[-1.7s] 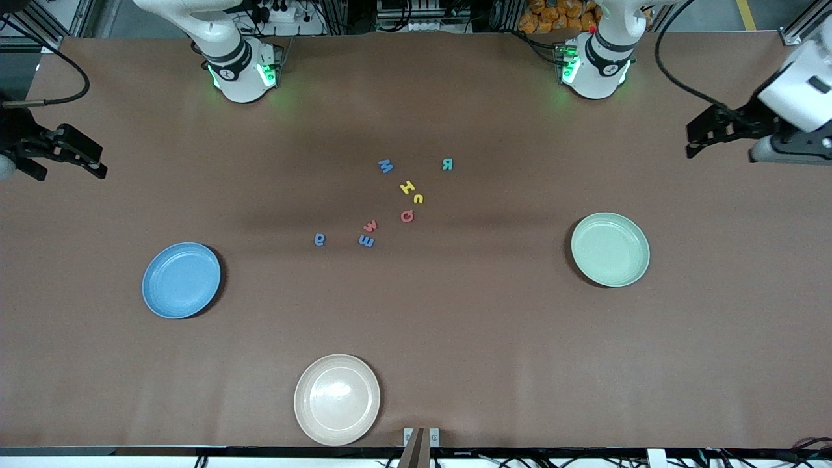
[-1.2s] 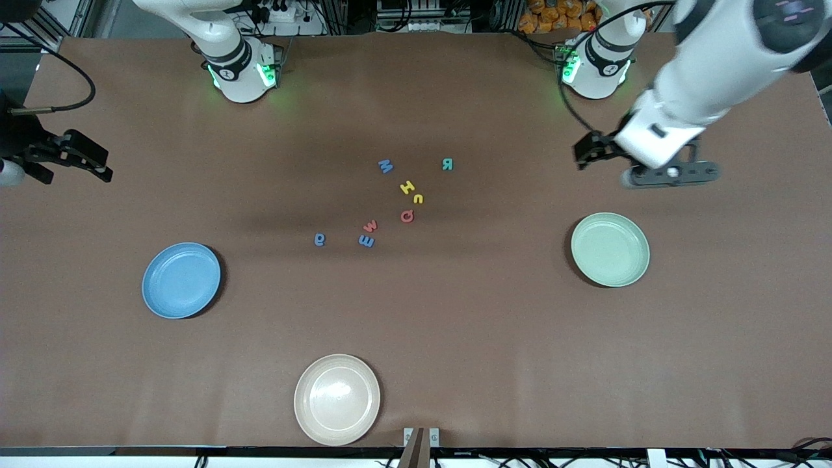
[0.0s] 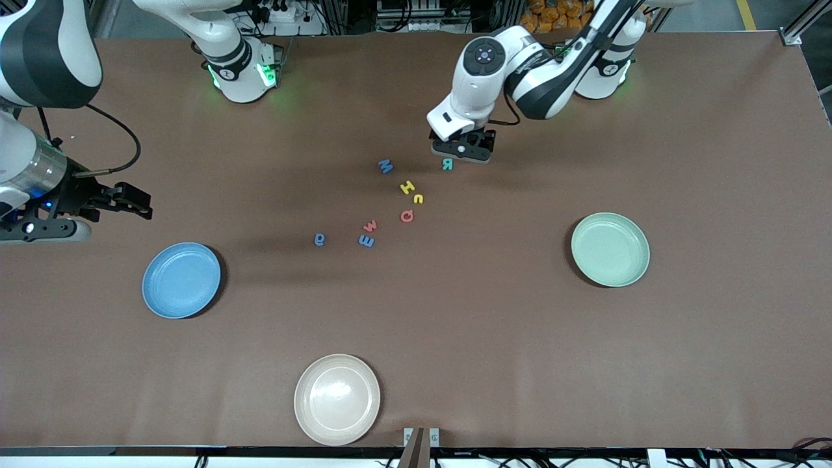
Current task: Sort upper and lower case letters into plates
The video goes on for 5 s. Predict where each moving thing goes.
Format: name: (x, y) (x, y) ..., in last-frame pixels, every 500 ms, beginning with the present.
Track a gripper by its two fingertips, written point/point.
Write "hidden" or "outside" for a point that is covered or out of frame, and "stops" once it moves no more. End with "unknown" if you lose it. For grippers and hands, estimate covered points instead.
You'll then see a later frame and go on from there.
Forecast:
teal letter R: (447, 164) (447, 164) (447, 164) (447, 164) hidden hidden (487, 211) hidden hidden (606, 259) (612, 263)
robot's left gripper: (441, 147)/(475, 154) (433, 154)/(465, 157) (431, 156)/(460, 156) (433, 158)/(458, 158) (437, 161)/(458, 161) (442, 172)/(452, 172) (481, 209)/(491, 206) (558, 231)/(570, 230) (619, 239)/(631, 238) (611, 244)/(623, 243) (600, 246)/(634, 244)
robot's right gripper: (101, 217)/(149, 215) (103, 218)/(151, 216) (106, 220)/(153, 217) (131, 237)/(175, 235) (198, 249)/(237, 242) (273, 249)/(310, 238) (334, 244)/(370, 236) (396, 213)/(428, 209) (405, 199)/(437, 197) stops

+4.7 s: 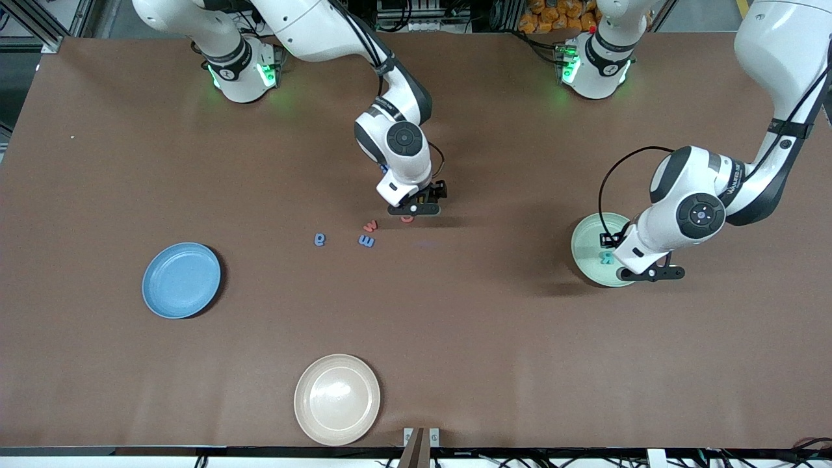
robot's left gripper: (608, 245)/(627, 244) (595, 246)/(632, 245) (581, 245)/(618, 245) (554, 240)/(587, 241) (485, 219)/(515, 222) (430, 215)/(457, 220) (408, 215)/(432, 219) (400, 211)/(423, 216) stops
robot's right gripper: (404, 200)/(435, 199) (404, 199)/(434, 198) (418, 199)/(427, 199) (405, 217)/(414, 218) (340, 246)/(350, 246) (260, 264)/(270, 262) (186, 275)/(196, 270) (132, 289)/(151, 276) (128, 293)/(161, 270) (133, 292)/(166, 269) (136, 292)/(169, 269)

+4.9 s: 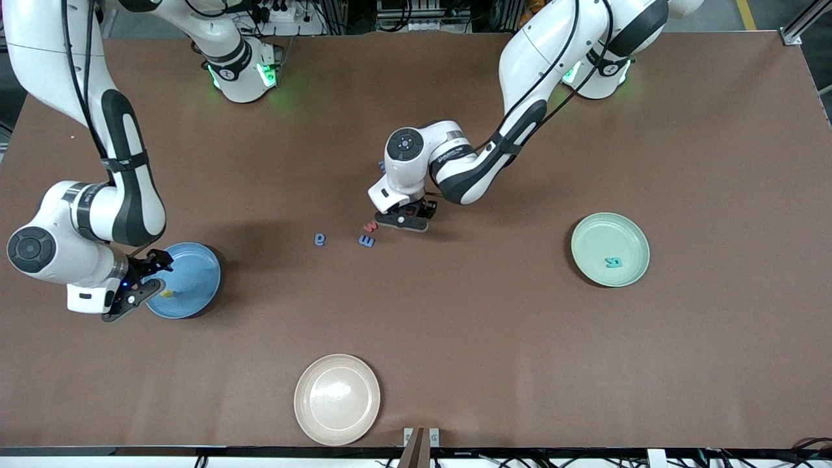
red letter Q: hidden hidden hidden (499, 259) hidden hidden hidden hidden hidden hidden (605, 251)
robot's left gripper: (398, 215)/(418, 219) (402, 221)/(414, 223) (451, 251)/(464, 250) (495, 255)/(510, 252) (533, 258)/(548, 256) (583, 258)/(598, 257) (601, 257)/(615, 257) (607, 255)/(621, 255) (597, 253)/(627, 254) (558, 245)/(594, 246) (512, 231)/(548, 229)
robot's right gripper: (136, 292)/(168, 269) (141, 291)/(173, 269) (194, 284)/(225, 263) (282, 258)/(314, 240) (331, 236)/(365, 223) (346, 233)/(380, 232) (356, 232)/(386, 242) (356, 228)/(385, 240) (354, 231)/(383, 243) (353, 235)/(382, 246) (364, 239)/(378, 245)

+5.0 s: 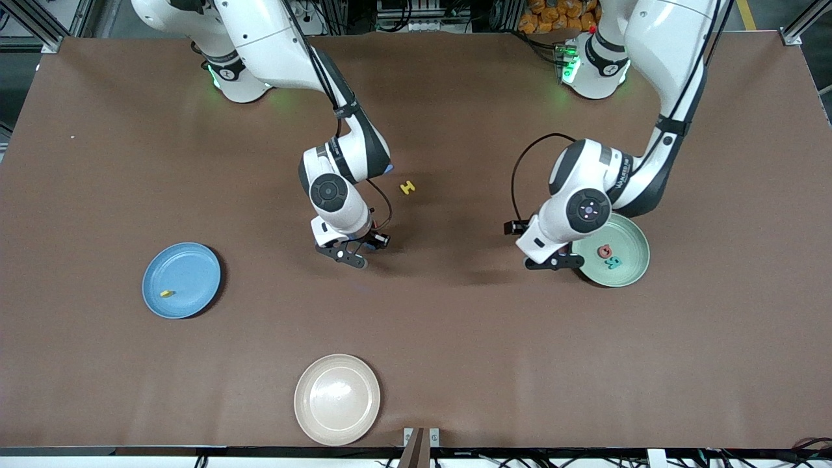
blue lowercase m: hidden (365, 241) hidden hidden hidden (179, 273) hidden hidden (179, 273) stops
robot's left gripper: (514, 232)/(549, 230) (484, 221)/(519, 216) (459, 210)/(492, 201) (426, 202)/(456, 189) (404, 197)/(431, 181) (398, 194)/(421, 178) (398, 194)/(418, 180) (402, 190)/(411, 184) (408, 209)/(417, 203) (446, 221)/(456, 215) (510, 234)/(522, 230)
robot's right gripper: (364, 240)/(378, 245) (361, 241)/(373, 245) (313, 255)/(327, 258) (249, 268)/(265, 269) (179, 273)/(195, 269) (159, 272)/(190, 262) (187, 271)/(220, 259) (246, 264)/(279, 253) (284, 255)/(316, 242) (348, 234)/(375, 214) (354, 237)/(379, 215)

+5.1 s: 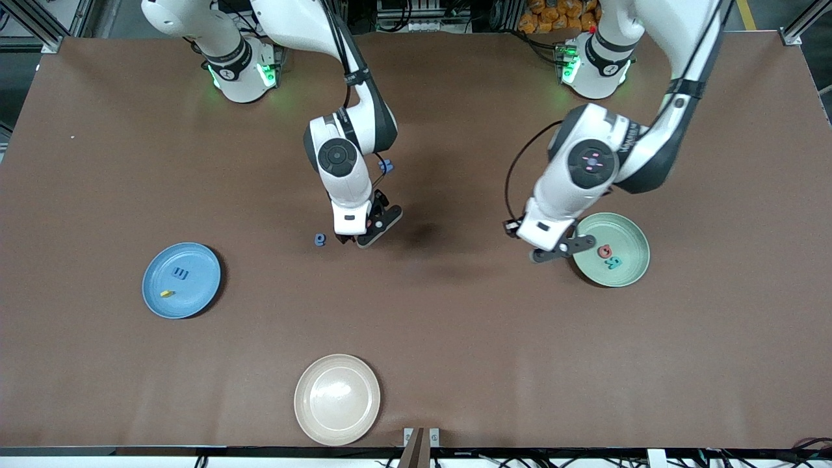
red lowercase w: hidden hidden hidden hidden hidden hidden hidden hidden (161, 273) (185, 279) (194, 282)
robot's left gripper: (519, 235)/(532, 232) (570, 239)/(583, 238) (623, 244)/(636, 244) (614, 243)/(626, 243) (603, 242)/(638, 242) (590, 241)/(626, 240) (540, 233)/(575, 226) (471, 212)/(503, 200) (415, 186)/(446, 174) (383, 168)/(414, 159) (372, 165)/(400, 157)
robot's right gripper: (353, 238)/(378, 216) (355, 237)/(379, 216) (356, 236)/(380, 215) (358, 235)/(382, 214) (361, 234)/(380, 218) (364, 233)/(375, 224) (317, 253)/(331, 245) (221, 273)/(236, 267) (146, 271)/(161, 265) (169, 278)/(184, 272) (191, 289)/(222, 270)

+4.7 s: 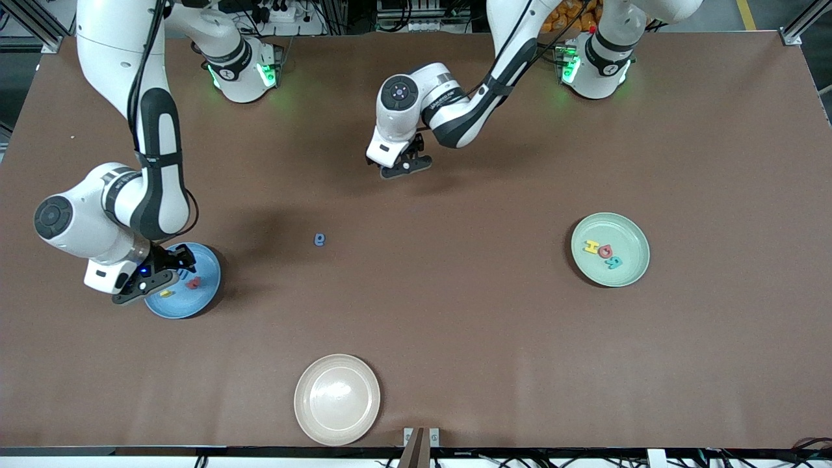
robot's left gripper: (378, 164)/(407, 155) (372, 167)/(399, 159) (372, 164)/(396, 157) (374, 167)/(395, 161) (381, 174)/(392, 170) (410, 202)/(422, 198) (487, 232)/(501, 228) (559, 251)/(572, 250) (600, 257)/(614, 257) (597, 257)/(620, 257) (601, 258)/(640, 264)
robot's right gripper: (171, 280)/(193, 270) (209, 290)/(239, 268) (251, 280)/(283, 263) (271, 267)/(303, 255) (281, 260)/(313, 251) (291, 253)/(323, 248) (293, 242)/(325, 241) (302, 236)/(333, 239) (301, 237)/(329, 240) (312, 240)/(321, 241) (273, 257)/(282, 257)

